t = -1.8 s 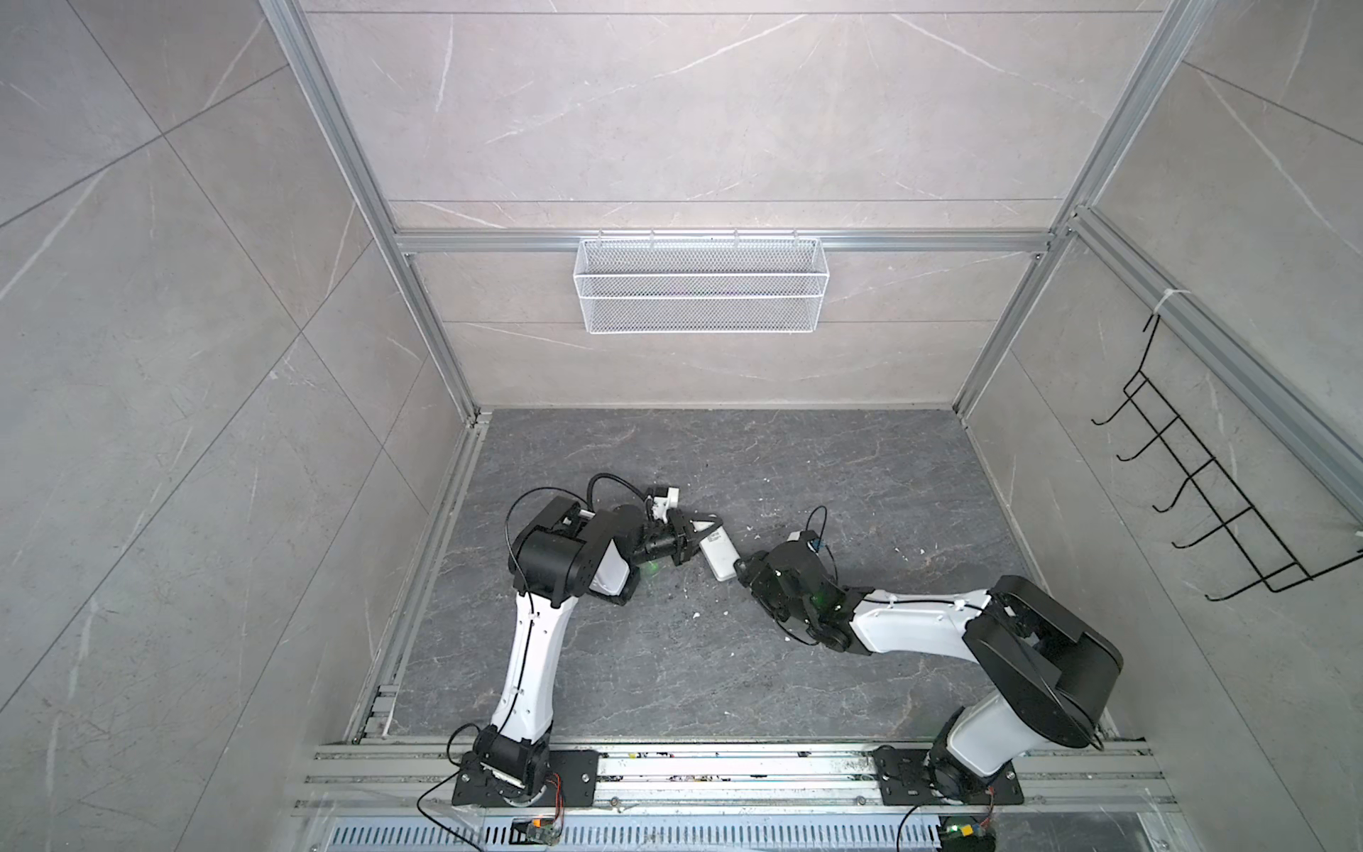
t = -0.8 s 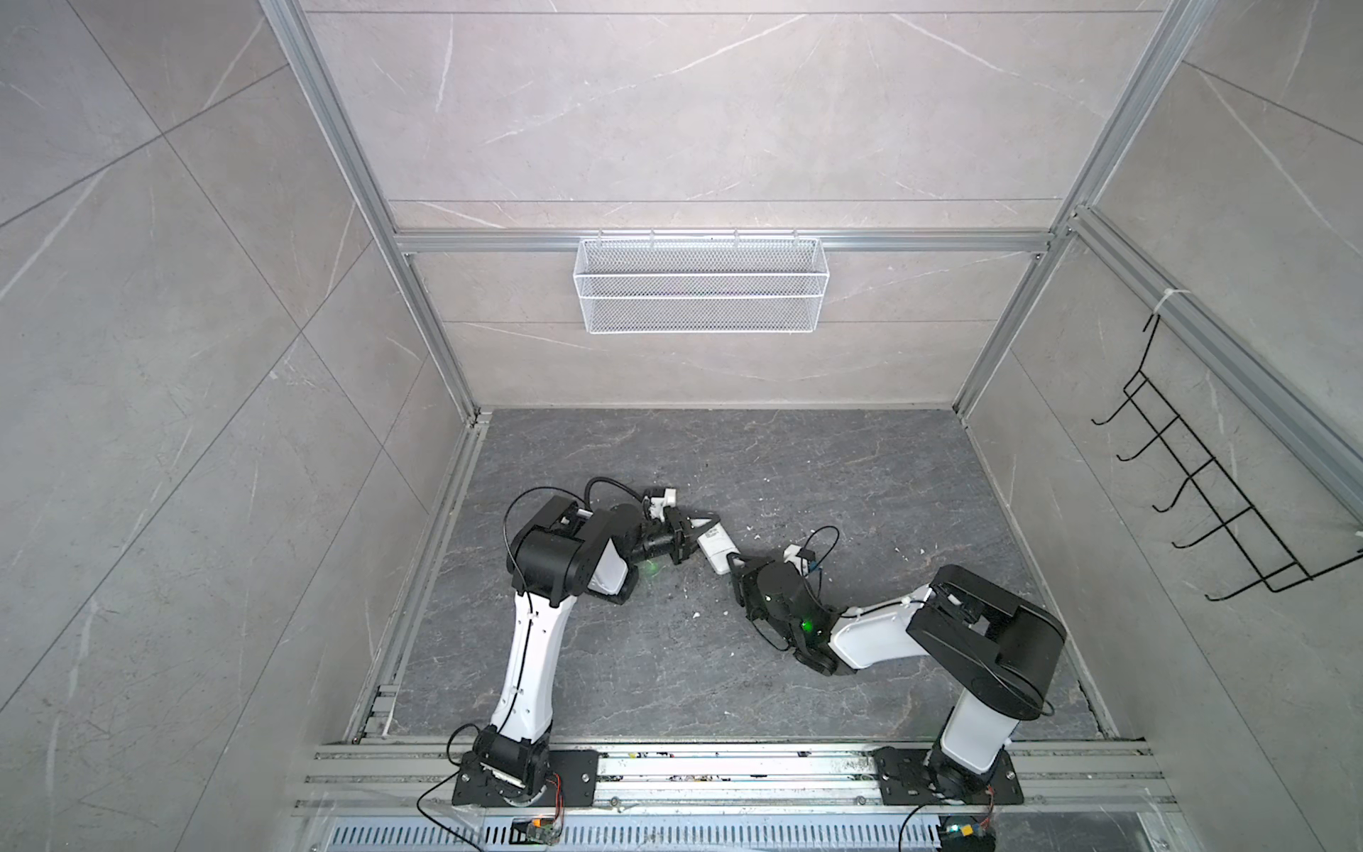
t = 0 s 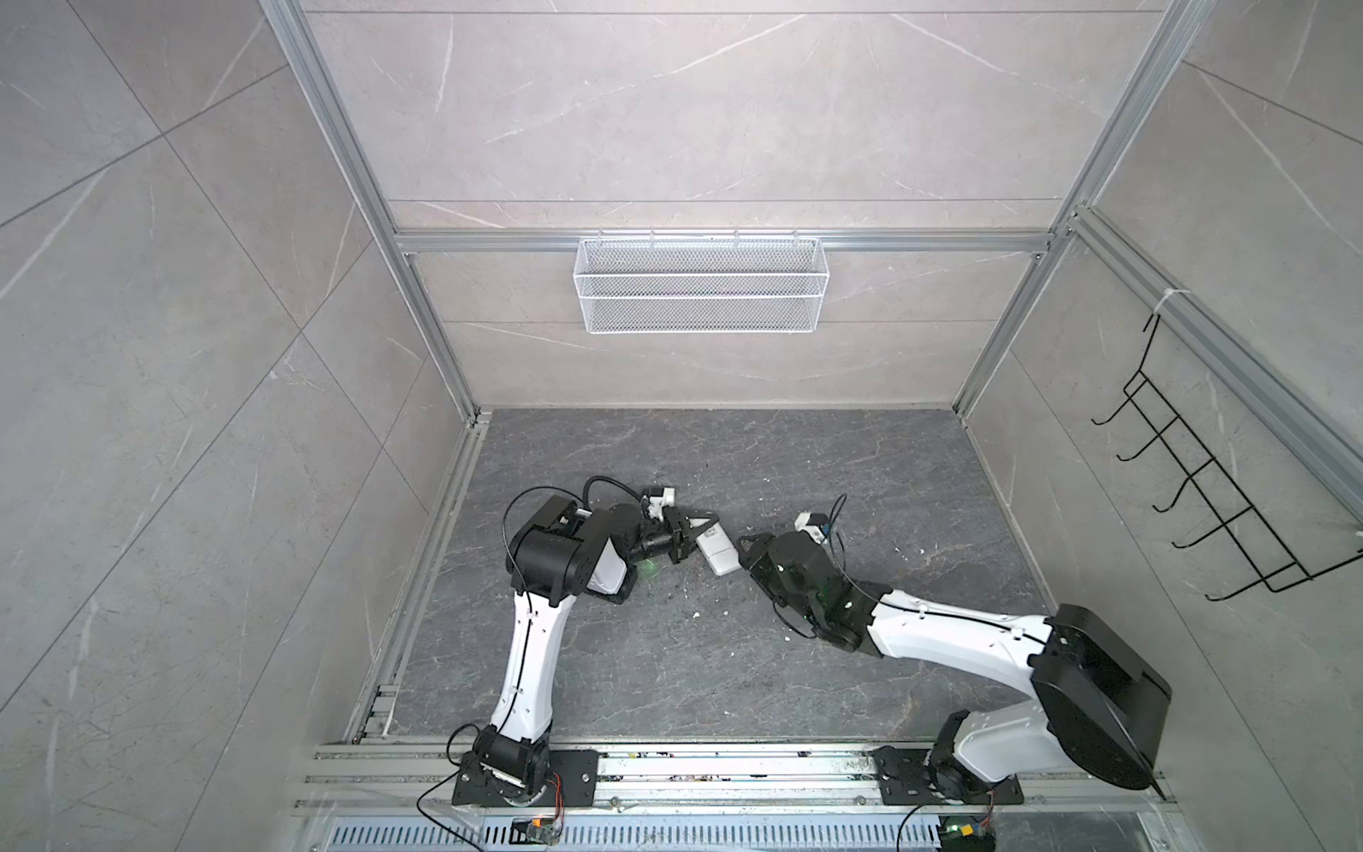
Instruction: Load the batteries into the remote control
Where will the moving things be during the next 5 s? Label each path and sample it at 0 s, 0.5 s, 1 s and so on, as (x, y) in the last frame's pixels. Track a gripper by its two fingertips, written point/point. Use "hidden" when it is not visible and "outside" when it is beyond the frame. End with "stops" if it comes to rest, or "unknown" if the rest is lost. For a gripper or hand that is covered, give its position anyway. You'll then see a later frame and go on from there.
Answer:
white remote control: (716, 547) (716, 547) (716, 547) (713, 547) (713, 547) (717, 540) (716, 505) (718, 488) stops
robot's left gripper: (719, 527)/(719, 521) (719, 527)/(719, 522) (719, 528)/(719, 522) (718, 527)/(719, 522) (718, 526)/(719, 520) (721, 528)/(722, 522) (714, 491)/(712, 484) (713, 475)/(711, 468) (713, 475)/(710, 468) (717, 476)/(715, 468) (729, 479)/(726, 471)
robot's right gripper: (739, 541)/(755, 560) (755, 580)/(781, 590) (746, 588)/(772, 596) (731, 580)/(755, 586) (731, 579)/(754, 584) (733, 560)/(753, 569) (740, 503)/(753, 523) (734, 497)/(744, 518) (728, 491)/(735, 506) stops

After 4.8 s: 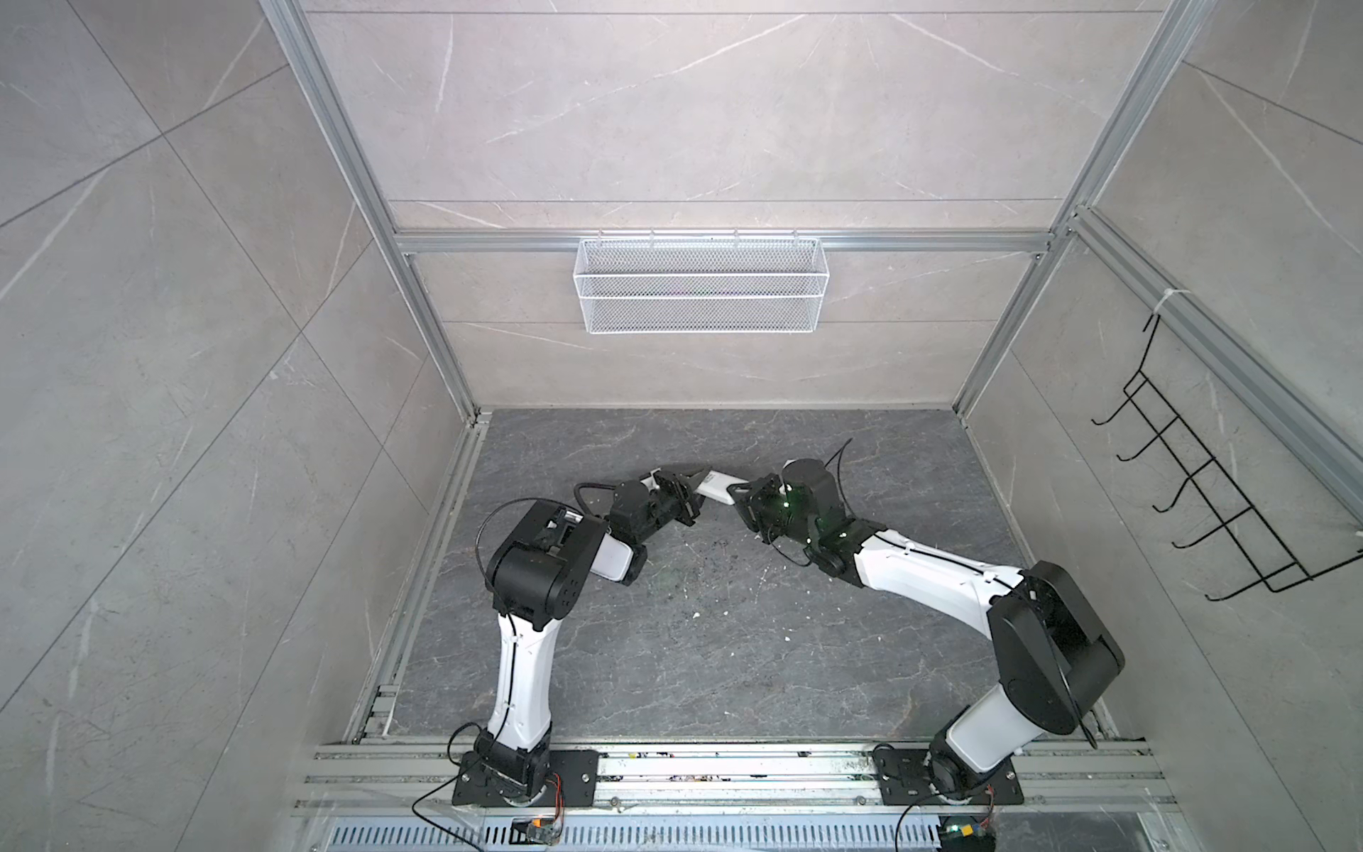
white remote control: (718, 488) (728, 491) (730, 502) (730, 515) (730, 518) (730, 518) (729, 518) (729, 517) (726, 509) (706, 498) (692, 490)
robot's left gripper: (717, 476)/(714, 469) (731, 476)/(728, 469) (729, 488)/(728, 480) (726, 500)/(726, 492) (726, 503)/(726, 495) (725, 504)/(726, 496) (724, 504)/(725, 496) (708, 515)/(716, 474) (637, 500)/(650, 463) (668, 485)/(670, 455) (680, 481)/(678, 450)
robot's right gripper: (728, 489)/(731, 497) (741, 484)/(764, 499) (727, 486)/(763, 483) (720, 502)/(754, 495) (716, 515)/(747, 509) (714, 519)/(741, 513) (710, 522)/(736, 516) (708, 527)/(732, 523) (713, 506)/(729, 517) (690, 485)/(696, 501) (681, 481)/(687, 496)

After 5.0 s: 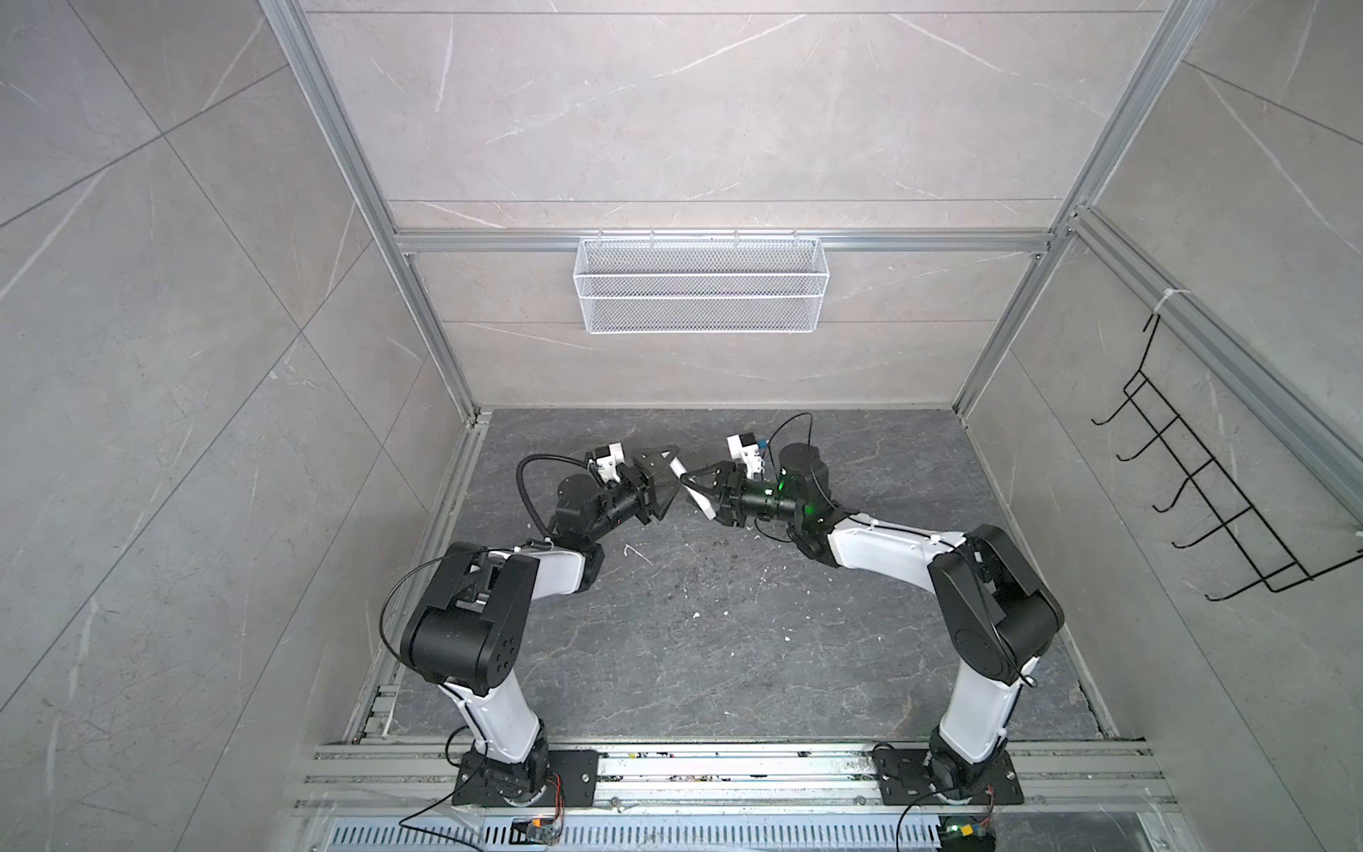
white remote control: (692, 490) (688, 489) (687, 491) (678, 502) (654, 518) (620, 552) stops
robot's left gripper: (680, 481)/(678, 450) (683, 479)/(680, 456) (682, 479)/(680, 459) (679, 493)/(681, 472) (640, 503)/(662, 490) (607, 537)/(635, 534) (596, 536)/(645, 534) (538, 493)/(596, 494) (537, 543)/(591, 550) (508, 544)/(562, 539) (505, 542)/(558, 533)
robot's right gripper: (681, 481)/(687, 496) (676, 480)/(680, 497) (676, 481)/(681, 498) (696, 495)/(714, 511) (738, 544)/(764, 554) (750, 545)/(777, 553) (761, 540)/(804, 550) (876, 524)/(934, 538) (877, 524)/(930, 534) (864, 528)/(917, 533) (863, 522)/(916, 527)

